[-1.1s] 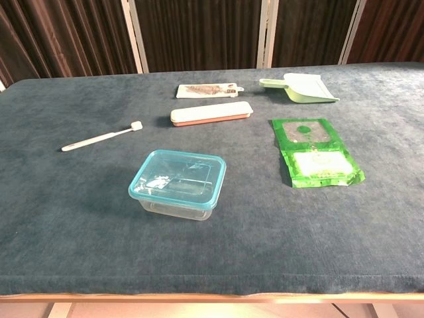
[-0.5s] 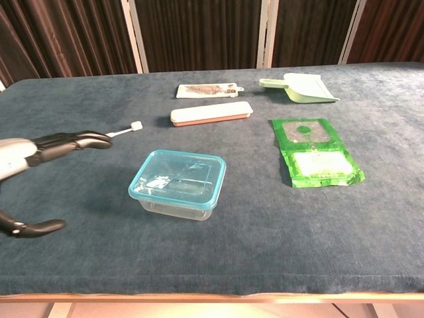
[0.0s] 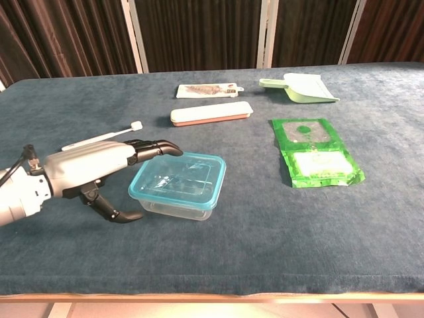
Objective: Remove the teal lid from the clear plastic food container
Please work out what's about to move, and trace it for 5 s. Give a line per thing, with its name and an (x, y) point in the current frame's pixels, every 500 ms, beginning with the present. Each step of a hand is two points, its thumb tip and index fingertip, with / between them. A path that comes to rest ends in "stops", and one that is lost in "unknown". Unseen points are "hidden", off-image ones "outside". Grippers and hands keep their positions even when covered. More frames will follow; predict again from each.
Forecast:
teal plastic lid: (179, 178) (179, 178) (181, 177) (192, 179) (207, 187) (210, 188) (207, 187) (206, 187) (204, 187) (203, 187) (201, 186)
clear plastic food container: (179, 187) (179, 187) (181, 186) (192, 188) (207, 196) (210, 197) (207, 196) (206, 197) (204, 197) (203, 196) (201, 195)
left robot hand: (142, 215)/(182, 153) (148, 209)/(185, 153) (157, 208)/(192, 154) (171, 212)/(202, 157) (187, 221)/(217, 162) (189, 222)/(220, 163) (187, 221)/(217, 163) (185, 222)/(216, 164) (185, 222)/(214, 164) (183, 222)/(213, 164) (181, 221)/(211, 162)
right robot hand: outside outside outside outside outside (300, 219)/(267, 180) (252, 229)/(236, 203) (245, 225)/(231, 201) (239, 226)/(224, 202) (235, 225)/(221, 200) (233, 221)/(220, 196)

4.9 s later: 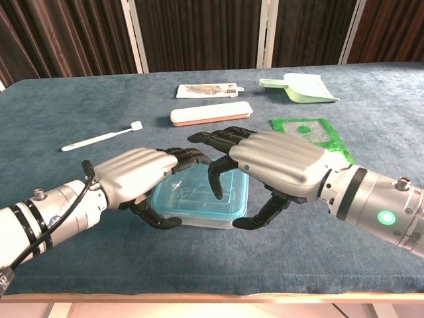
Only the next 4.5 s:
teal plastic lid: (201, 186) (199, 184) (193, 182) (194, 178) (189, 176) (196, 158) (221, 141) (313, 97) (337, 157) (348, 187)
clear plastic food container: (201, 195) (199, 194) (195, 193) (195, 202) (191, 199) (201, 193) (220, 207) (216, 211) stops
left robot hand: (182, 221)/(211, 163) (180, 221)/(209, 160) (174, 222)/(203, 159) (169, 228)/(204, 162) (166, 225)/(201, 159) (173, 219)/(209, 149) (173, 203)/(208, 136) (100, 174)/(133, 103) (29, 174)/(45, 105) outside
right robot hand: (233, 223)/(220, 198) (231, 213)/(219, 187) (227, 191)/(215, 164) (229, 185)/(217, 162) (218, 180)/(216, 172) (228, 153)/(227, 145) (239, 127)/(238, 119) (333, 87)/(333, 80) (373, 170)/(329, 128) outside

